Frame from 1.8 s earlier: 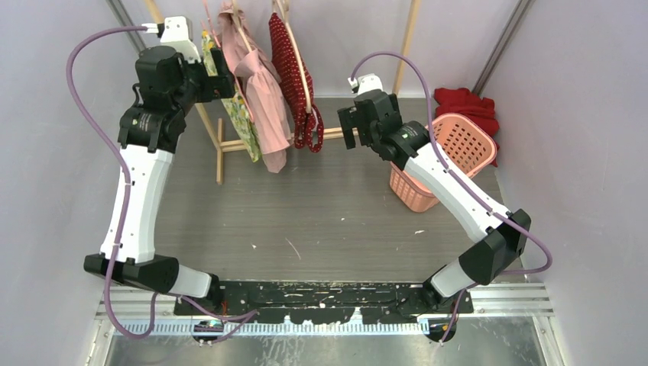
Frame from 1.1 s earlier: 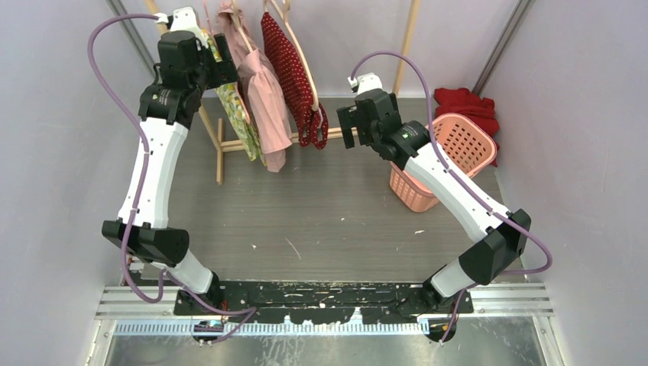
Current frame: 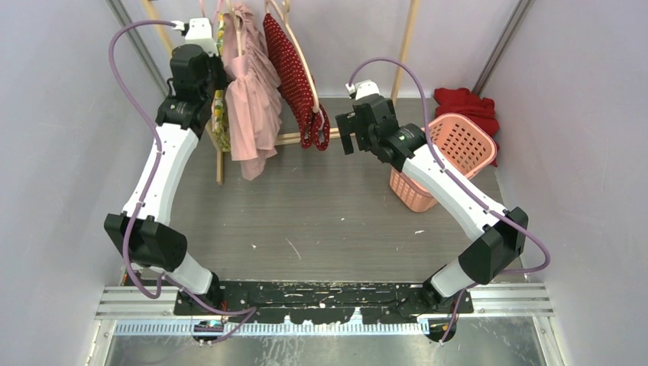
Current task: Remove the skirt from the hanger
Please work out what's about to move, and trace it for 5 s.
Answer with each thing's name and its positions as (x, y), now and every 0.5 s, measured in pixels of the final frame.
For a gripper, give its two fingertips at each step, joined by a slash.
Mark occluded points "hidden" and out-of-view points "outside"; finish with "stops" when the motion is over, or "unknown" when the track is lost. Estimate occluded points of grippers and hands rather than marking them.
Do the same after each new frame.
yellow lemon-print skirt: (219, 91) (213, 74) (209, 69) (207, 84) (209, 83) (210, 75) (206, 72) (207, 104) (212, 149) (217, 165) (220, 164)
pink wire hanger: (211, 55) (205, 49) (199, 49) (192, 60) (192, 64) (190, 62) (181, 61) (185, 83) (197, 112) (201, 132) (203, 140)
pink ruffled skirt: (250, 91) (248, 90) (245, 93) (242, 106) (241, 108) (241, 104) (241, 109) (245, 108) stops
wooden hanger: (238, 42) (236, 41) (234, 44) (231, 54) (230, 57) (229, 57) (228, 59) (230, 58) stops
red polka-dot skirt: (297, 83) (293, 87) (290, 92) (288, 102) (288, 103) (289, 96) (293, 103) (293, 101) stops
curved wooden hanger: (295, 49) (289, 49) (283, 50) (279, 56) (278, 59) stops
wooden clothes rack: (289, 72) (287, 74) (284, 76) (281, 80) stops
robot's left gripper: (219, 66)/(220, 66) (209, 53)/(210, 53) (209, 63)/(210, 63) (200, 79)/(202, 78) (205, 75)/(206, 74) (204, 72)/(205, 72) (194, 65)/(195, 65) (201, 109)/(202, 108) (203, 125)/(204, 125) (209, 137)/(210, 137) (212, 146)/(213, 146)
robot's right gripper: (350, 141)/(381, 131) (350, 148)/(380, 138) (351, 153)/(381, 142) (353, 156)/(383, 145) (354, 153)/(384, 142) (353, 156)/(383, 145) (352, 163)/(380, 151) (355, 164)/(382, 152) (309, 177)/(331, 155) (250, 227)/(264, 199) (223, 245)/(235, 216)

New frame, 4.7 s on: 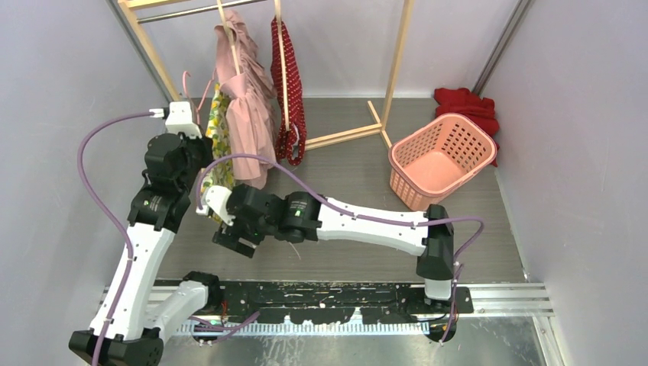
yellow lemon-print skirt: (218, 162) (221, 164) (224, 166) (231, 177) (282, 177) (363, 153) (440, 113) (446, 125) (446, 143) (441, 164) (440, 161)
pink wire hanger: (199, 134) (204, 140) (206, 142) (210, 146) (214, 145) (213, 146) (212, 147) (212, 147) (211, 147) (210, 147) (206, 138)
pink ruffled skirt: (246, 103) (249, 106) (249, 105) (252, 106) (271, 93) (268, 98) (261, 106) (253, 103) (248, 102) stops
wooden hanger: (234, 57) (234, 57) (234, 57) (235, 57) (256, 55) (256, 56) (247, 57) (241, 57) stops
red polka-dot skirt: (289, 93) (291, 98) (291, 98) (294, 102) (302, 84) (305, 91) (303, 99) (294, 99) stops
curved wooden hanger: (282, 61) (282, 61) (282, 61) (282, 61) (296, 55) (298, 55) (295, 56) (286, 58) (279, 59) (278, 59) (284, 60)
robot's right gripper: (236, 243)/(247, 214) (213, 236)/(228, 210) (230, 206)/(234, 201) (255, 204)/(255, 204) (362, 156)/(362, 156) (423, 112)/(423, 112) (499, 57)/(499, 57) (521, 54)/(521, 54) (503, 77)/(503, 77) (483, 130)/(483, 130) (429, 164)/(432, 166)

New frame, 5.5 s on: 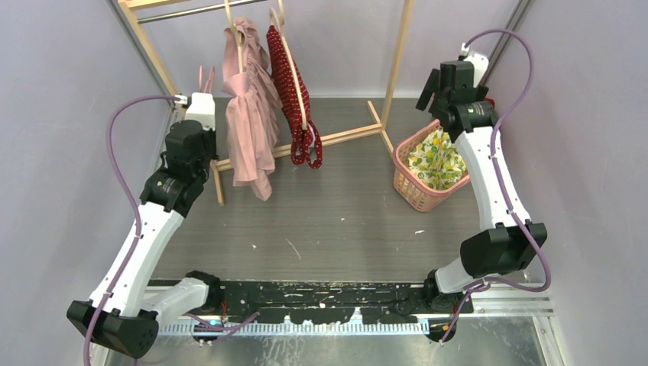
pink wire hanger: (202, 129) (187, 72) (197, 63) (189, 64) (185, 72) (173, 73) (177, 82) stops
robot's left gripper: (202, 135)/(204, 135) (194, 85)/(195, 85) (203, 79)/(205, 79) (196, 78)/(198, 78) (193, 77)/(194, 77) (179, 82)/(181, 82) (171, 94)/(201, 85) (159, 95)/(196, 85) (178, 92)/(215, 88) (176, 85)/(213, 81) (212, 66)/(241, 61)
robot's right gripper: (428, 103)/(458, 114) (419, 119)/(448, 127) (418, 117)/(447, 125) (417, 118)/(446, 125) (416, 119)/(444, 126) (415, 122)/(443, 129) (413, 124)/(442, 131) (410, 130)/(438, 137) stops

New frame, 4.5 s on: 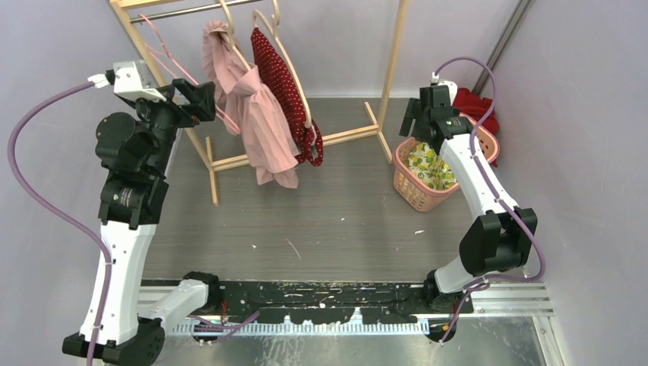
pink wire hanger: (187, 81) (182, 82) (178, 83) (176, 84) (160, 74) (152, 66) (151, 66) (157, 71) (168, 80) (160, 92) (165, 89)
pink ruffled skirt: (254, 105) (256, 105) (257, 105) (258, 103) (243, 103) (244, 92) (244, 93) (248, 83) (254, 72) stops
wooden hanger: (242, 59) (243, 59) (244, 59) (243, 57) (231, 53) (225, 47) (225, 47) (226, 44) (229, 41) stops
curved wooden hanger: (285, 61) (285, 61) (285, 61) (285, 61) (284, 61) (285, 61) (277, 61) (273, 60) (269, 59) (270, 59) (274, 60)
robot's left gripper: (176, 86)/(212, 82) (211, 66)/(240, 61) (233, 63)/(258, 57) (225, 51)/(248, 46) (222, 63)/(239, 60) (221, 69)/(240, 68) (226, 54)/(245, 55) (236, 52)/(238, 52) (238, 46)/(240, 46) (235, 44)/(237, 44) (230, 35)/(232, 35)
robot's right gripper: (409, 131)/(436, 137) (407, 132)/(434, 138) (406, 131)/(433, 137) (406, 131)/(433, 137) (404, 131)/(431, 137) (403, 134)/(429, 140) (403, 135)/(430, 141) (403, 136)/(429, 142) stops

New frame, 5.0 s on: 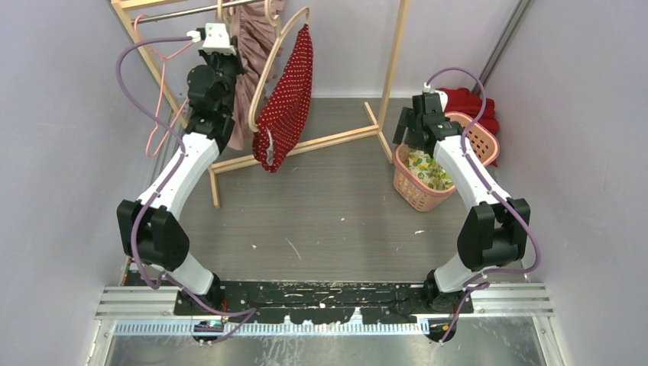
pink ruffled skirt: (251, 69) (249, 67) (247, 65) (248, 68) (247, 68) (245, 72) (236, 104) (227, 163) (245, 187) (262, 210) (267, 214)
wooden hanger: (225, 38) (221, 40) (219, 46) (219, 53) (218, 56) (215, 65) (214, 103) (216, 150) (235, 166) (254, 182) (261, 185)
red polka-dot skirt: (286, 103) (282, 101) (285, 105) (285, 102) (283, 104) (282, 105) (281, 105) (281, 105) (279, 101) (276, 98) (272, 93)
robot's left gripper: (231, 35)/(232, 35) (227, 33)/(228, 33) (225, 32)/(227, 32) (227, 38)/(229, 38) (226, 41)/(228, 41) (216, 37)/(218, 37) (220, 96)/(222, 97) (214, 153)/(215, 153) (227, 197)/(228, 198) (259, 200)/(260, 202) (264, 193)/(265, 194)
robot's right gripper: (401, 140)/(427, 146) (398, 142)/(423, 148) (398, 142)/(423, 148) (395, 148)/(420, 153) (395, 151)/(419, 156) (393, 152)/(417, 156) (392, 152)/(416, 156) (377, 152)/(401, 152) (367, 146)/(392, 143) (347, 161)/(371, 152) (326, 183)/(347, 167)

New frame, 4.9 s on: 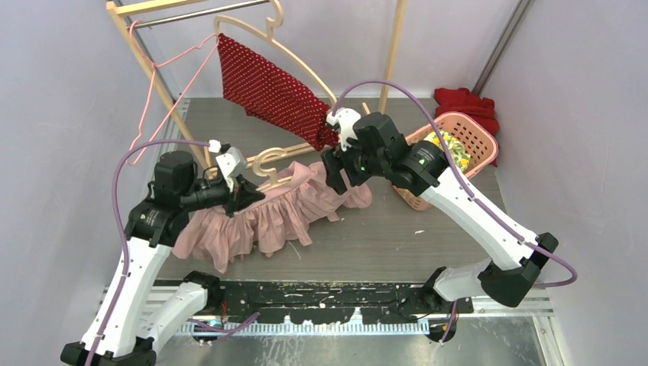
pink ruffled skirt: (267, 214) (266, 214) (273, 206) (282, 202) (282, 203) (279, 205) (273, 203) (271, 200) (261, 190) (270, 191) (270, 193)
wooden hanger: (261, 185) (260, 184) (265, 180) (269, 177) (270, 176) (269, 176) (264, 167) (260, 161) stops
red polka-dot skirt: (271, 93) (277, 96) (277, 94) (283, 98) (283, 99) (281, 98) (273, 90) (278, 83) (272, 79) stops
robot's left gripper: (264, 193)/(265, 194) (261, 192)/(262, 193) (262, 190)/(262, 191) (265, 184)/(266, 185) (262, 189)/(263, 190) (258, 188)/(259, 190) (255, 176)/(256, 177) (255, 167)/(256, 169) (254, 166)/(255, 167) (255, 169)/(256, 170) (255, 172)/(256, 173)
robot's right gripper: (328, 181)/(349, 166) (321, 180)/(330, 172) (349, 153)/(349, 153) (389, 140)/(389, 140) (385, 142)/(385, 142) (378, 147)/(378, 147) (355, 160)/(355, 160) (345, 167)/(345, 167) (349, 164)/(377, 152) (314, 126)/(342, 111) (303, 134)/(329, 121)

